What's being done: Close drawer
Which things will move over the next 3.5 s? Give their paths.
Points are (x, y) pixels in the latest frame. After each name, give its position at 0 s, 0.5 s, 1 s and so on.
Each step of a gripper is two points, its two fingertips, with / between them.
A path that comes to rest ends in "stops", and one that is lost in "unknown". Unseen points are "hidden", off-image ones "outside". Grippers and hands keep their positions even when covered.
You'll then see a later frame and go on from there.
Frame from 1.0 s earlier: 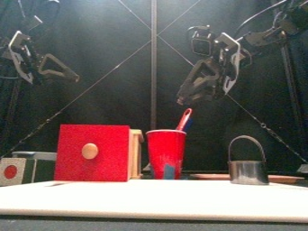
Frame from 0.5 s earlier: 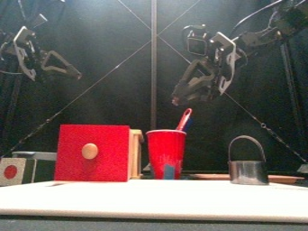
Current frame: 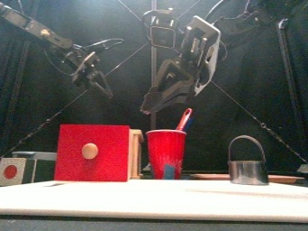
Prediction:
red drawer with wooden knob: (95, 153) (95, 153) (104, 153) (107, 154) stops
left gripper: (110, 98)/(112, 96) (124, 119)/(127, 117) (126, 132)/(130, 131) (125, 135)/(129, 133) stops
right gripper: (142, 110)/(146, 113) (94, 141)/(98, 144) (71, 157)/(75, 160) (68, 156)/(71, 159) (77, 147)/(81, 150) (94, 136)/(98, 138) (96, 149)/(99, 152) (98, 157)/(101, 159)

